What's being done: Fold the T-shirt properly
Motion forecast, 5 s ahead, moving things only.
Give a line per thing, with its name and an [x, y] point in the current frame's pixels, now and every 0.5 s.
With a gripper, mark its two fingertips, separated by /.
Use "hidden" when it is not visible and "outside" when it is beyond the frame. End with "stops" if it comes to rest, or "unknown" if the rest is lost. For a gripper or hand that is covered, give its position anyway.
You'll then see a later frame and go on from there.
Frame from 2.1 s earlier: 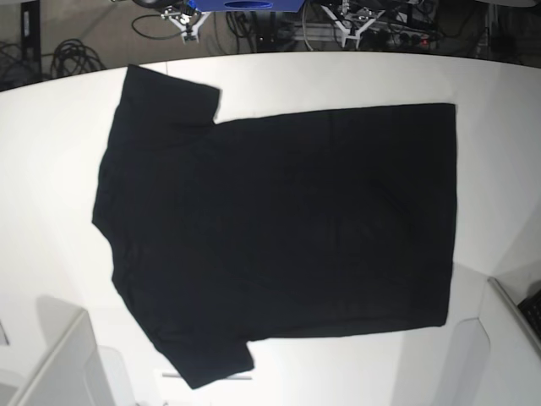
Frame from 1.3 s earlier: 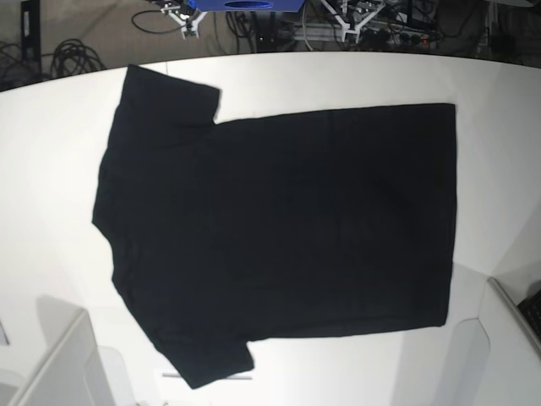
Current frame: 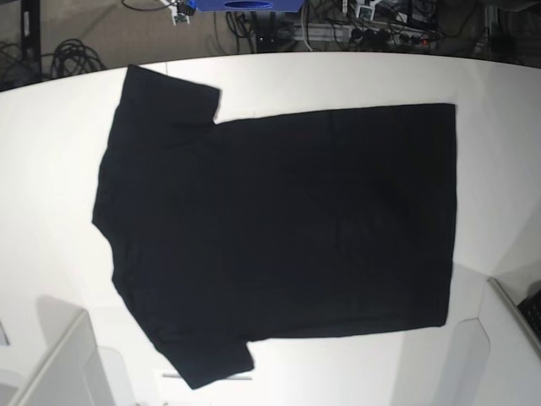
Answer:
robot's left gripper: outside outside outside [411, 3]/[411, 3] [454, 51]/[454, 51] [478, 84]/[453, 83] [488, 99]/[456, 103] [496, 98]/[465, 104] [496, 100]/[466, 106] [497, 93]/[472, 104] [480, 105]/[456, 117]
robot's right gripper: outside outside outside [138, 5]/[138, 5] [106, 66]/[106, 66] [109, 122]/[93, 112] [105, 118]/[89, 106] [120, 114]/[102, 105] [138, 116]/[119, 109] [135, 111]/[129, 108] [137, 111]/[136, 111]

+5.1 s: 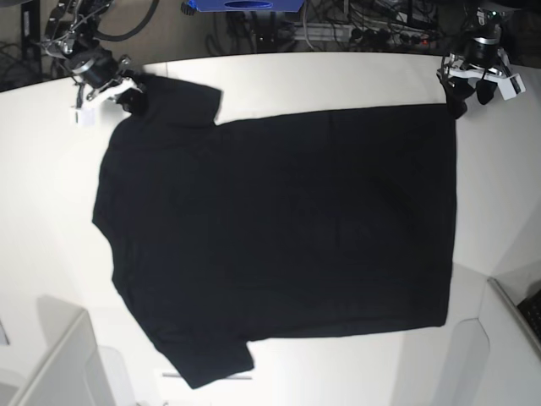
black T-shirt: [270, 226] [270, 226] [270, 226] [270, 226] [270, 222] [269, 207] [268, 203] [268, 206] [269, 211] [269, 224] [272, 234]
robot's left gripper: [480, 107]/[456, 119] [467, 112]/[445, 125] [446, 121]/[428, 130] [437, 122]/[436, 123] [438, 113]/[437, 114] [436, 100]/[436, 100] [437, 108]/[436, 109] [437, 120]/[436, 121] [443, 140]/[442, 140] [450, 156]/[449, 157] [451, 161]/[451, 162]
robot's right gripper: [137, 111]/[136, 111] [136, 111]/[136, 111] [136, 111]/[136, 111] [134, 112]/[134, 111] [128, 104]/[128, 104] [126, 85]/[125, 84] [114, 95]/[114, 95] [114, 126]/[113, 126] [111, 152]/[110, 152] [109, 184]/[109, 184] [126, 207]/[125, 207]

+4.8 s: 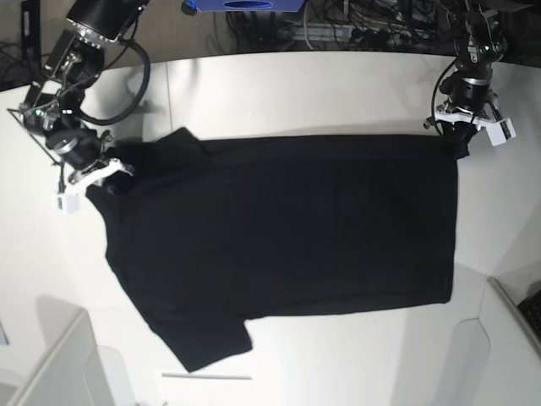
black T-shirt: [270, 232] [274, 237] [275, 240] stops
robot's left gripper: [451, 159]/[450, 159] [458, 168]/[457, 169] [458, 185]/[457, 185] [456, 196]/[456, 197] [457, 200]/[456, 200] [449, 207]/[448, 207] [487, 203]/[465, 223] [489, 151]/[469, 170] [474, 150]/[458, 171] [463, 163]/[447, 184] [457, 170]/[448, 182]
robot's right gripper: [120, 196]/[120, 196] [132, 218]/[132, 218] [134, 230]/[134, 230] [138, 240]/[137, 240] [141, 244]/[140, 244] [145, 245]/[136, 240] [116, 253]/[102, 243] [111, 191]/[95, 172] [110, 167]/[102, 146] [108, 181]/[101, 159] [104, 191]/[98, 171]

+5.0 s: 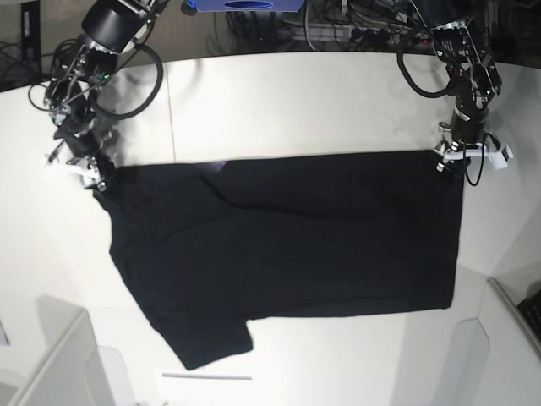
black T-shirt: [276, 243] [276, 243] [276, 229] [273, 206] [276, 184] [275, 171] [274, 165] stops
robot's left gripper: [457, 170]/[448, 182] [451, 171]/[450, 172] [453, 158]/[452, 159] [453, 133]/[452, 134] [454, 108]/[453, 109] [453, 94]/[452, 95] [453, 90]/[452, 91] [465, 85]/[442, 99] [527, 105]/[503, 127] [499, 150]/[499, 150] [497, 158]/[497, 158]
robot's right gripper: [104, 191]/[98, 171] [104, 183]/[104, 181] [97, 169]/[96, 168] [89, 147]/[88, 146] [93, 121]/[93, 119] [95, 101]/[94, 100] [95, 95]/[94, 93] [81, 101]/[75, 84] [65, 146]/[56, 130] [111, 205]/[95, 193] [126, 261]/[110, 249]

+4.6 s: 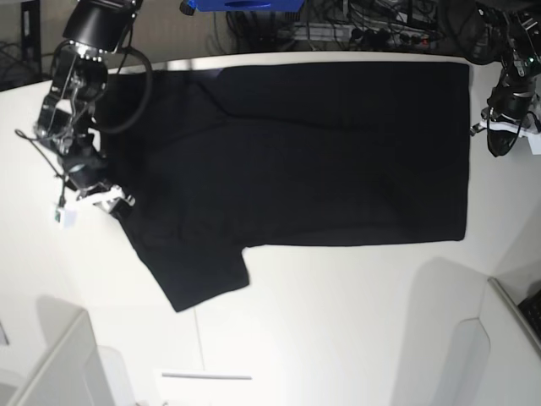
robot's left gripper: [496, 155]/[495, 155] [497, 156]/[497, 156] [497, 155]/[497, 155] [496, 154]/[496, 154] [501, 151]/[501, 151] [525, 177]/[501, 196] [502, 213]/[477, 231] [477, 237]/[450, 252] [460, 241]/[444, 248] [443, 240]/[442, 240] [452, 243]/[451, 244]
robot's right gripper: [118, 220]/[102, 208] [128, 266]/[111, 253] [148, 281]/[124, 270] [164, 283]/[139, 274] [154, 277]/[150, 275] [153, 276]/[153, 275] [154, 276]/[154, 276] [154, 276]/[154, 276] [154, 275]/[154, 275] [157, 277]/[156, 277] [156, 287]/[156, 287]

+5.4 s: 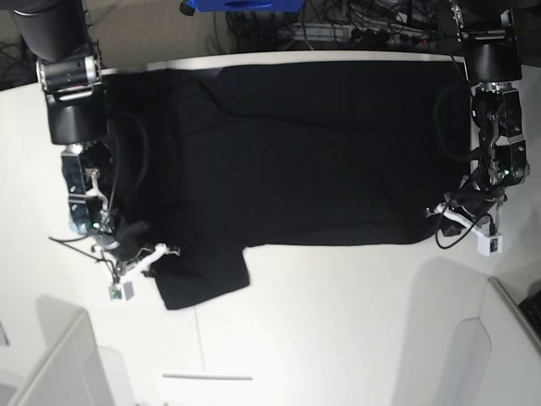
black T-shirt: [273, 163] [271, 155] [271, 148] [271, 140] [272, 132] [272, 127] [273, 122] stops
robot's left gripper: [449, 234]/[448, 235] [465, 213]/[464, 213] [459, 198]/[457, 198] [454, 172]/[453, 172] [455, 161]/[454, 161] [454, 157]/[453, 157] [464, 159]/[462, 159] [466, 160]/[464, 160] [463, 144]/[462, 144] [463, 141]/[462, 140] [505, 145]/[477, 147]
robot's right gripper: [155, 280]/[154, 280] [137, 263]/[136, 263] [119, 248]/[118, 248] [104, 226]/[104, 226] [105, 206]/[105, 206] [107, 193]/[107, 193] [100, 176]/[100, 176] [100, 163]/[99, 163] [100, 143]/[100, 142] [100, 136]/[99, 136] [86, 135]/[70, 127]

